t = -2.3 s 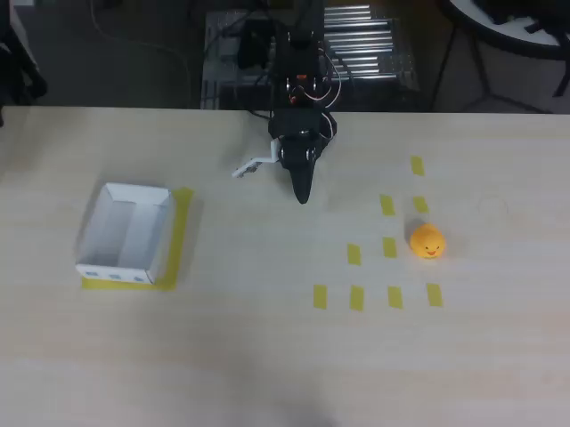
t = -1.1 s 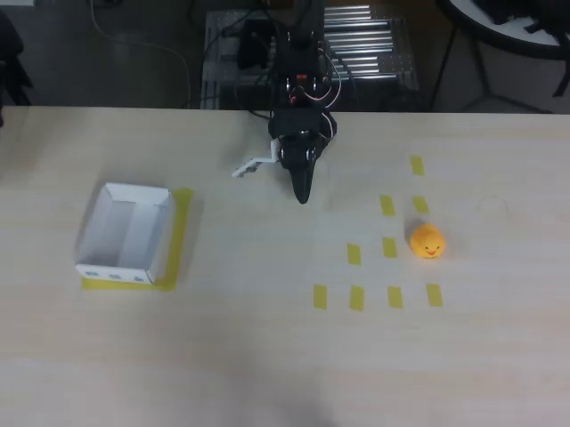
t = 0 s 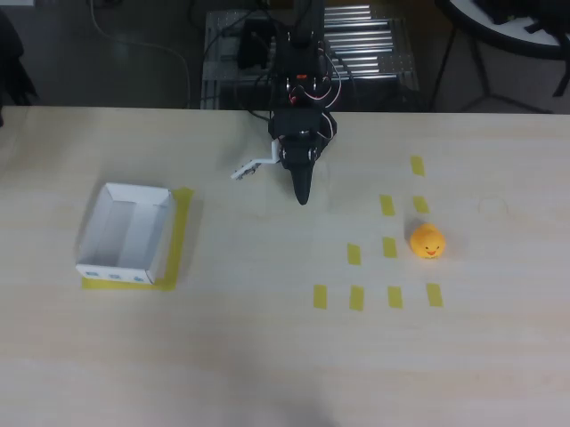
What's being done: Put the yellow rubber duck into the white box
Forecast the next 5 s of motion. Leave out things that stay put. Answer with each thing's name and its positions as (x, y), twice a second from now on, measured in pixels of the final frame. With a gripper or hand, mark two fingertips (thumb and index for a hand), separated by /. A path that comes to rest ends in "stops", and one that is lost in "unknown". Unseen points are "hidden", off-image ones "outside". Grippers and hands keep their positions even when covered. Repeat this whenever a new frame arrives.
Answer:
yellow rubber duck: (427, 241) (427, 241) (427, 241) (427, 241) (427, 241) (427, 241) (427, 241) (427, 241) (426, 241) (352, 219) (277, 196)
human hand: outside outside outside outside (0, 174)/(12, 182) (1, 186)/(32, 192) (2, 200)/(38, 206) (4, 213)/(41, 220) (3, 216)/(20, 222) outside outside
gripper: (304, 205)/(304, 205) (327, 181)/(327, 181) (360, 170)/(360, 170) (377, 176)/(433, 191) (386, 200)/(448, 220) (397, 217)/(458, 237) (408, 225)/(469, 245) (410, 236)/(469, 259) (407, 243)/(437, 255) (416, 247)/(426, 253) (385, 238)/(393, 243)

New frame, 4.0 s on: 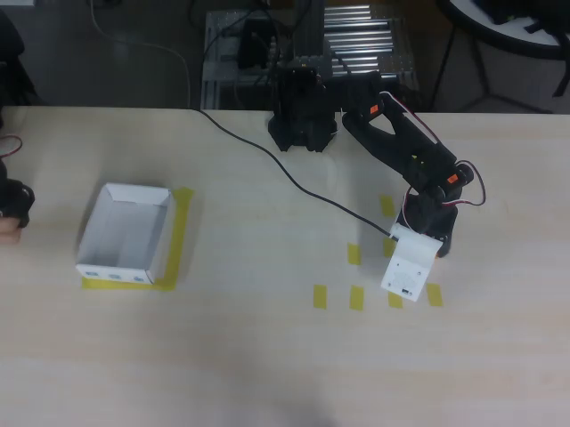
yellow rubber duck: (426, 241) (352, 219) (277, 196) (203, 173) (155, 178) (139, 196) (128, 208) (120, 215) (117, 223) (121, 233) (126, 244)
gripper: (407, 243)/(437, 255) (416, 247)/(426, 253) (385, 238)/(393, 243) (192, 184)/(189, 184) (151, 182)/(145, 184) (131, 202)/(125, 204) (121, 213)/(115, 215) (110, 218)/(104, 220) (109, 221)/(101, 225) (108, 222)/(98, 227) (145, 213)/(144, 214)

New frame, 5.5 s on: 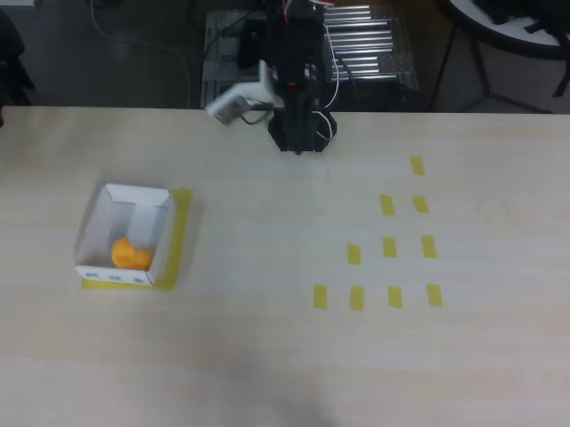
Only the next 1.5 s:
gripper: (294, 156)/(294, 156) (308, 206)/(308, 206) (302, 211)/(302, 211) (302, 211)/(302, 211)

